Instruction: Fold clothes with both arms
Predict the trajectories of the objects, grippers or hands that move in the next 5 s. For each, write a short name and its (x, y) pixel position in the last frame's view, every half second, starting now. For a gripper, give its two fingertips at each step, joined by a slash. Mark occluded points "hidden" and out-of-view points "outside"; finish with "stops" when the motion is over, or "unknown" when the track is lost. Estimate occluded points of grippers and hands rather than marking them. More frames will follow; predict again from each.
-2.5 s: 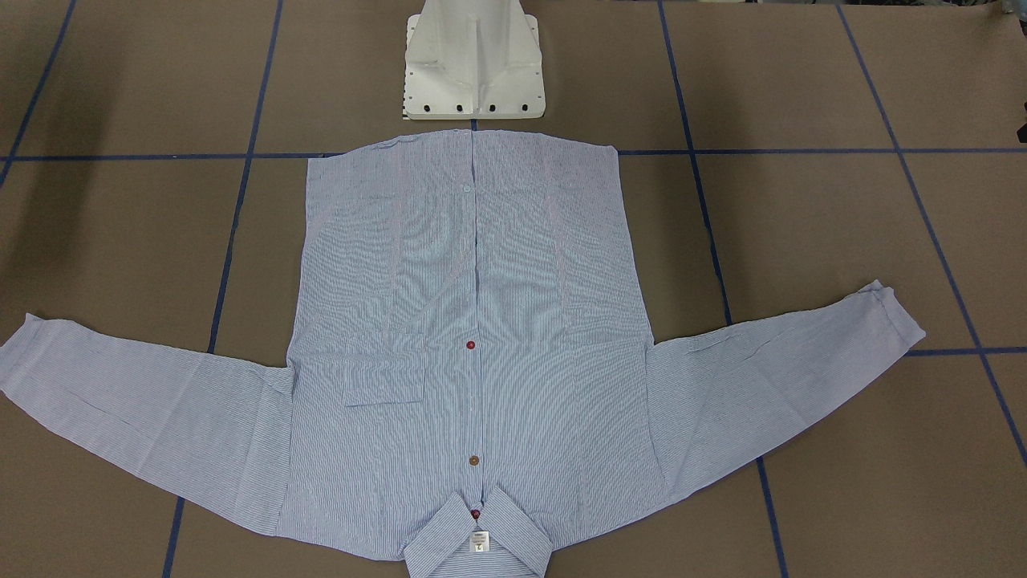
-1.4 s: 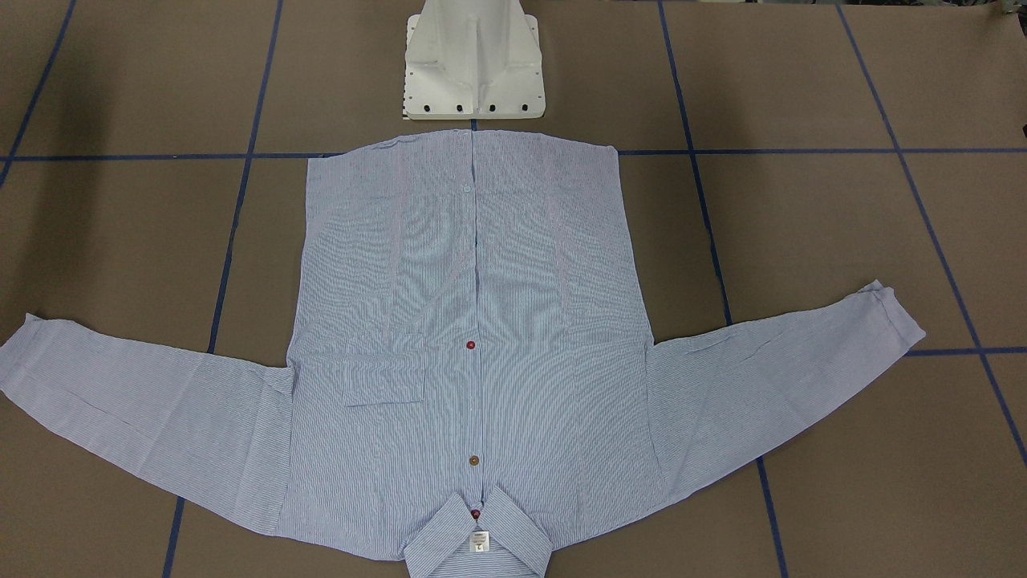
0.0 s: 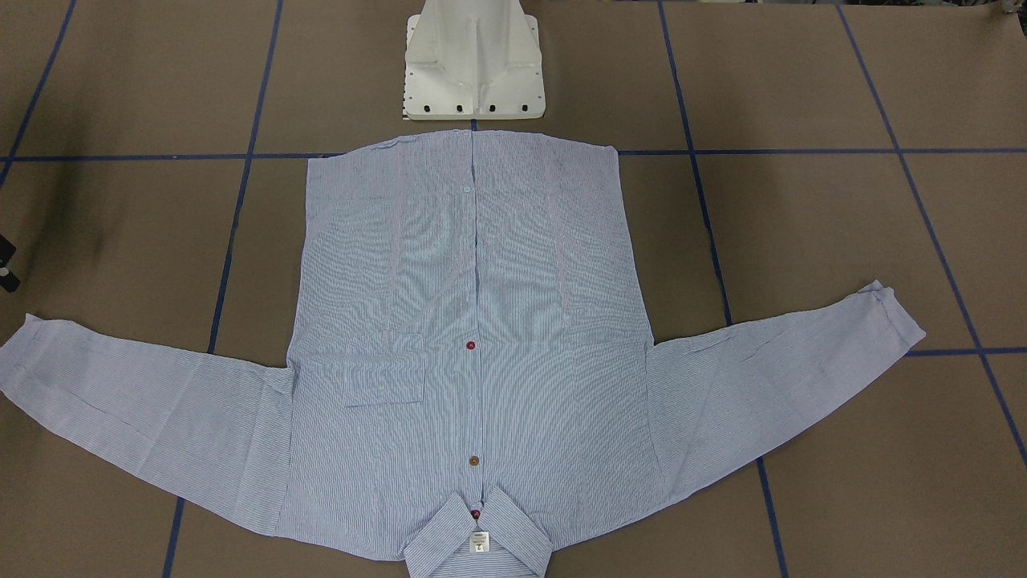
light blue striped shirt: (462, 366) (462, 366) (462, 366) (463, 366) (464, 366) (478, 365) (499, 364) (513, 362) stops
robot's right gripper: (16, 290)/outside (40, 328)/outside (41, 340)/(6, 343) (36, 344)/(14, 346) (37, 343)/(37, 343) (113, 347)/(112, 347) (329, 357)/(329, 357) (486, 376)/(486, 376) (541, 370)/(541, 370) (605, 364)/(571, 355) (620, 350)/(552, 334)

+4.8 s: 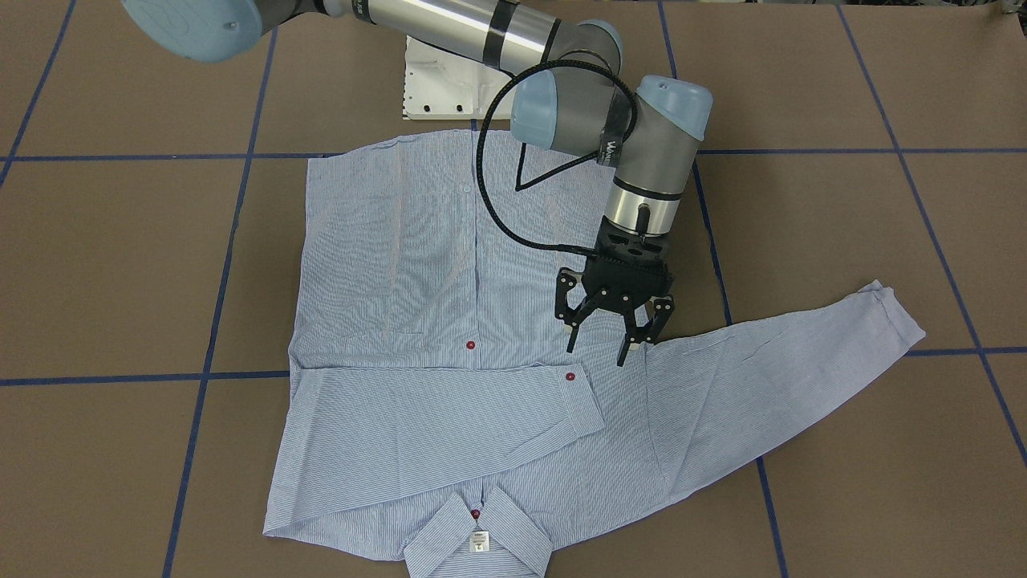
robot's left gripper: outside outside outside/(1015, 238) (1006, 274)/(955, 260) (906, 283)/(868, 276) (886, 283)/(852, 278) (883, 289)/(850, 285) (882, 293)/(851, 289) (875, 295)/(855, 293) (881, 298)/(880, 298) (891, 296)/(891, 296)
robot's right gripper: (627, 360)/(569, 345) (581, 317)/(509, 304) (378, 262)/(297, 264) (133, 224)/(39, 240) outside outside stops

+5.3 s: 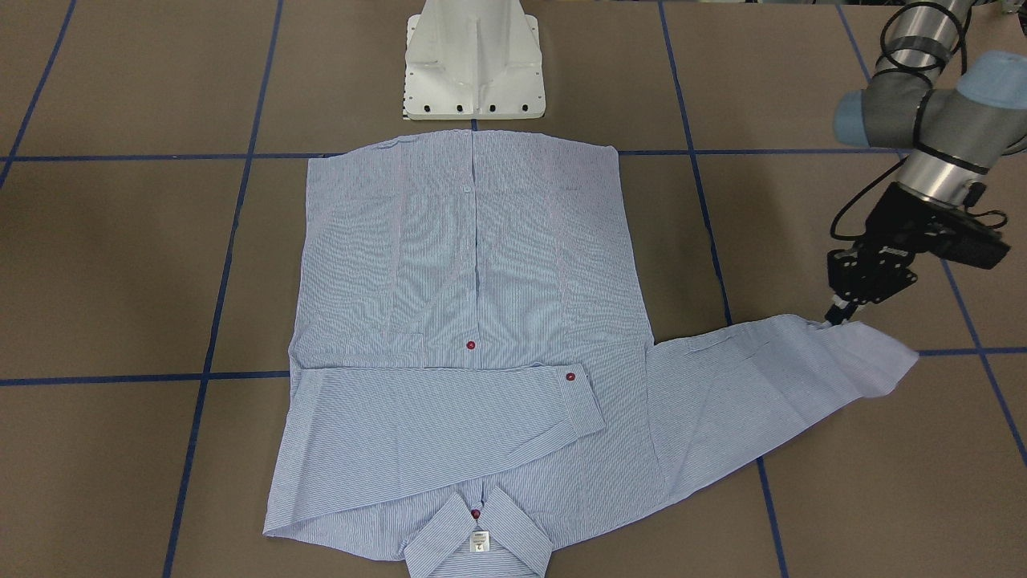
light blue striped shirt: (515, 363) (492, 359) (480, 357) (476, 356) stops
robot's left gripper: (834, 323)/(833, 322) (611, 346)/(611, 345) (474, 363)/(473, 363) (404, 350)/(403, 350) (381, 327)/(355, 325) (365, 305)/(298, 298) (446, 272)/(383, 259) (602, 208)/(543, 192) (676, 171)/(623, 162) (654, 159)/(608, 157) (631, 165)/(604, 164)
robot's right gripper: outside outside outside outside outside outside (162, 226)/(85, 235) (329, 186)/(268, 189) (352, 142)/(297, 144) stops

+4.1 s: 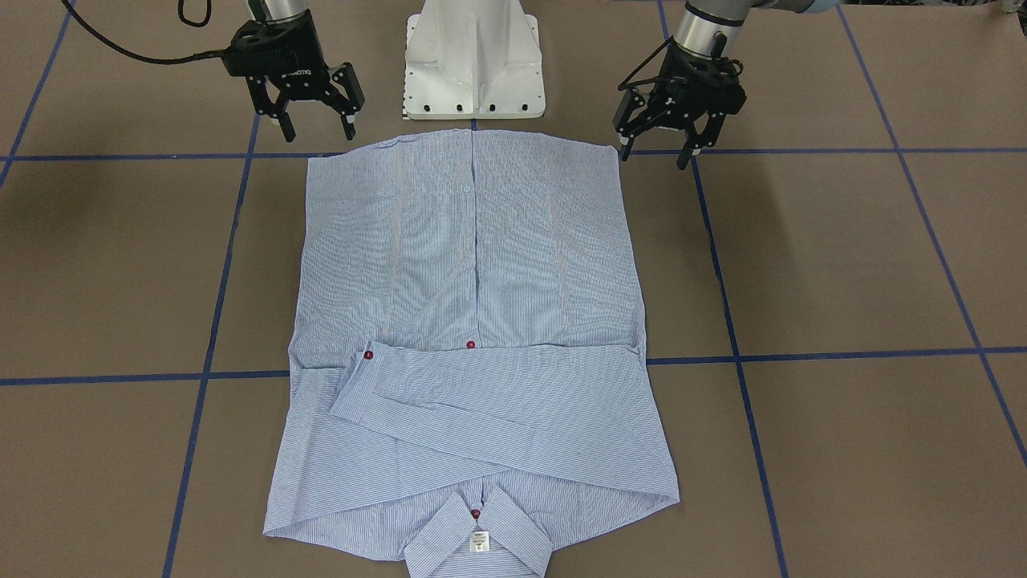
robot's left gripper: (675, 167)/(623, 160) (651, 162)/(606, 160) (629, 165)/(604, 164) (624, 159)/(601, 157) (622, 157)/(600, 155) (619, 157)/(603, 156) (619, 158)/(604, 157) (618, 159)/(605, 158) (612, 159)/(612, 159) (608, 158)/(608, 158) (600, 154)/(599, 154)
robot's right gripper: (349, 138)/(295, 140) (347, 135)/(292, 137) (348, 135)/(293, 137) (347, 135)/(292, 137) (348, 135)/(292, 137) (348, 135)/(293, 137) (348, 134)/(294, 136) (349, 134)/(294, 136) (343, 134)/(288, 135) (339, 130)/(288, 131) (327, 142)/(303, 141)

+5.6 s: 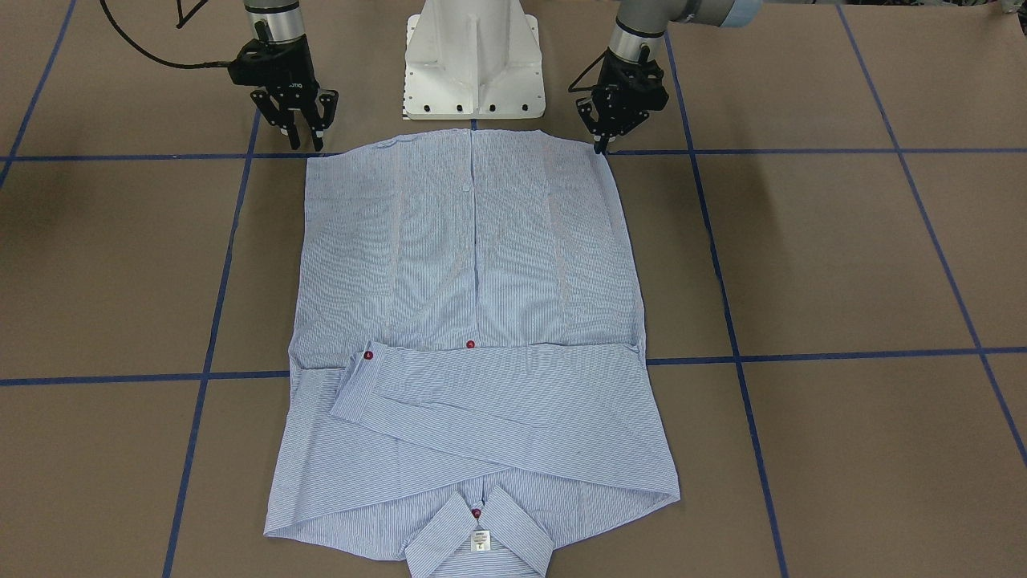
light blue striped shirt: (472, 355) (472, 355) (472, 355) (472, 355) (472, 355) (472, 355) (472, 354) (472, 354) (472, 340) (473, 305) (473, 271)
robot's left gripper: (599, 154)/(598, 154) (599, 154)/(598, 154) (599, 154)/(598, 154) (599, 154)/(599, 154) (599, 155)/(599, 155) (599, 154)/(598, 154) (599, 154)/(598, 154) (597, 153)/(597, 153) (591, 112)/(590, 112) (606, 8)/(606, 8) (611, 83)/(610, 83)
robot's right gripper: (319, 151)/(299, 150) (316, 157)/(297, 156) (317, 160)/(299, 159) (317, 160)/(305, 160) (320, 161)/(309, 160) (318, 165)/(306, 165) (328, 167)/(317, 167) (322, 168)/(321, 168) (328, 126)/(327, 126) (301, 35)/(299, 35) (300, 76)/(299, 76)

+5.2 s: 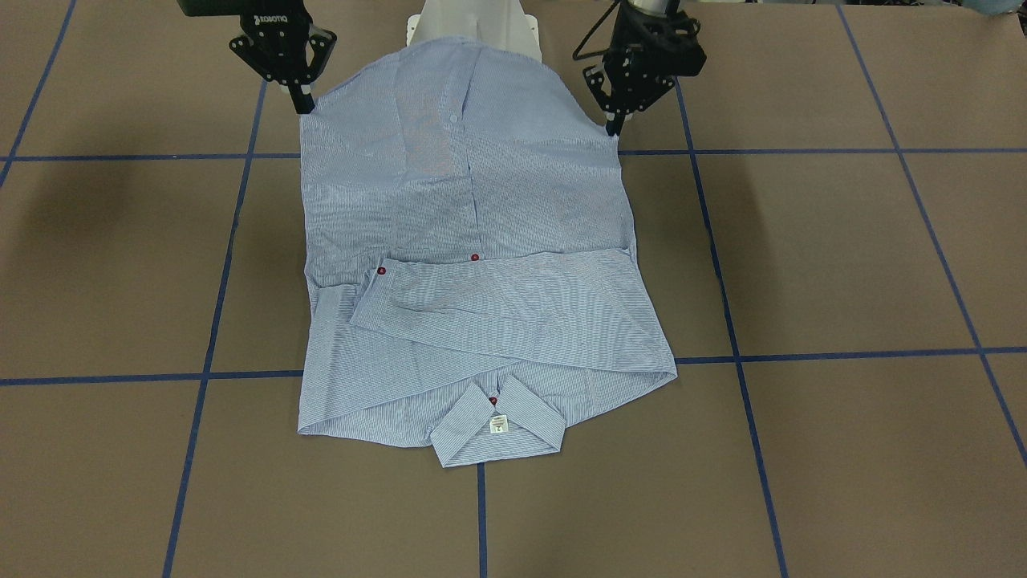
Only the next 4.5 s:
light blue striped shirt: (473, 258) (476, 284) (478, 310) (480, 330) stops
robot's left gripper: (613, 135)/(612, 135) (653, 207)/(653, 207) (657, 249)/(657, 249) (650, 324)/(649, 324) (668, 362)/(668, 362) (690, 371)/(659, 370) (706, 329)/(648, 315) (673, 251)/(624, 240) (652, 238)/(608, 228) (645, 236)/(606, 227)
robot's right gripper: (308, 113)/(306, 113) (305, 182)/(303, 182) (304, 249)/(302, 248) (324, 322)/(323, 321) (300, 369)/(299, 368) (299, 389)/(285, 388) (341, 361)/(281, 361) (337, 341)/(270, 343) stops

